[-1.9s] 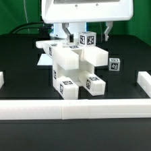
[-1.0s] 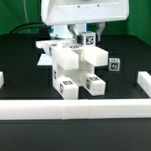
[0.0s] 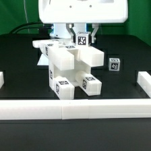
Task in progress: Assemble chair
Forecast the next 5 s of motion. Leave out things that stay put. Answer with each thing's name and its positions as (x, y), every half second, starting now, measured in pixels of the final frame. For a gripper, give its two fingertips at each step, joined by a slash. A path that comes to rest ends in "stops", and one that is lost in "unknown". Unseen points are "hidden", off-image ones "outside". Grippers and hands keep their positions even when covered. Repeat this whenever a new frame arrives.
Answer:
white toy chair: (68, 67) (68, 67) (68, 67) (68, 67) (68, 67) (68, 67) (68, 67) (68, 67) (68, 67) (70, 67) (74, 67)
white cube nut with tags: (83, 39) (82, 39) (83, 39) (84, 40) (84, 40) (84, 40) (84, 40) (84, 40) (84, 39) (85, 39) (89, 40)
gripper: (78, 42)/(89, 42) (78, 42)/(87, 43) (79, 42)/(87, 43) (76, 41)/(93, 43) (73, 41)/(98, 42) (71, 41)/(99, 41) (71, 42)/(97, 40) (78, 42)/(90, 41) (78, 42)/(89, 41) (80, 41)/(91, 42) (83, 41)/(93, 42)

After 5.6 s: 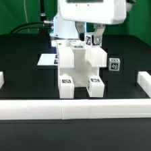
white toy chair: (79, 67) (79, 67) (79, 67) (79, 67) (78, 67) (75, 67) (67, 67) (64, 66) stops
white cube nut with tags: (93, 40) (93, 40) (94, 40) (94, 40) (93, 40) (91, 41) (81, 40) (77, 40) stops
gripper: (86, 41)/(93, 42) (82, 39)/(103, 41) (78, 40)/(105, 40) (78, 41)/(105, 38) (83, 42)/(99, 40) (84, 42)/(95, 41) (76, 41)/(88, 41) (71, 41)/(85, 41) (64, 39)/(90, 39) (80, 17)/(106, 14) (84, 17)/(111, 14)

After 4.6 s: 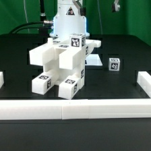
white toy chair: (64, 67) (64, 67) (64, 67) (64, 67) (64, 67) (62, 67) (60, 68) (55, 69) (50, 71) (48, 71) (48, 71)
white cube nut with tags: (78, 41) (78, 41) (78, 41) (78, 41) (78, 41) (76, 41) (74, 42) (68, 43) (62, 44) (60, 45) (60, 45)
gripper: (84, 16)/(111, 13) (85, 17)/(111, 14) (108, 26)/(133, 24) (109, 26)/(133, 25) (112, 41)/(134, 42) (111, 43)/(133, 44) (95, 46)/(118, 47) (88, 47)/(112, 47) (103, 50)/(126, 51) (106, 56)/(128, 57) (106, 63)/(127, 64)

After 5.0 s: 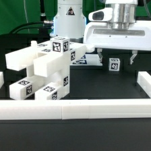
white cube nut with tags: (114, 64) (114, 64) (108, 50) (102, 36) (95, 22) (69, 23) (44, 25) (31, 29) (32, 33) (32, 35) (33, 35)
gripper: (106, 63)/(127, 64) (106, 64)/(124, 65) (107, 60)/(117, 61) (93, 28)/(105, 27) (84, 23)/(96, 22) (43, 24)/(55, 23) (35, 29)/(47, 28) (24, 29)/(37, 29) (25, 35)/(38, 35) stops

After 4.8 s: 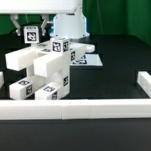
white toy chair: (48, 71) (49, 71) (47, 71) (46, 71) (45, 71) (44, 71) (44, 71) (43, 72) stops
white cube nut with tags: (60, 45) (61, 45) (59, 45) (55, 46) (55, 46) (54, 46) (53, 46) (52, 46) stops
white cube nut with tags: (31, 35) (34, 36) (33, 37) (32, 38) (32, 38) (30, 38) (29, 38) stops
gripper: (25, 35)/(37, 35) (27, 37)/(40, 37) (27, 38)/(40, 38) (25, 38)/(38, 38) (25, 39)/(38, 38) (26, 38)/(38, 39) (24, 38)/(35, 39) (24, 39)/(31, 40) (24, 38)/(32, 40) (19, 38)/(37, 40) (15, 39)/(41, 40)

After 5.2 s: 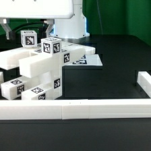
white toy chair: (42, 72) (42, 72) (42, 72) (42, 72) (43, 72) (47, 73) stops
white cube nut with tags: (51, 46) (51, 46) (51, 46) (51, 46) (52, 47) (56, 47) stops
white cube nut with tags: (29, 39) (29, 39) (28, 39) (28, 39) (29, 40) (33, 40) stops
gripper: (15, 39)/(43, 40) (13, 40)/(42, 39) (21, 40)/(34, 39) (22, 39)/(34, 40) (24, 40)/(33, 41) (32, 40)/(37, 41) (30, 39)/(40, 42) (25, 39)/(46, 41) (22, 39)/(50, 41) (22, 40)/(45, 41) (27, 41)/(40, 41)

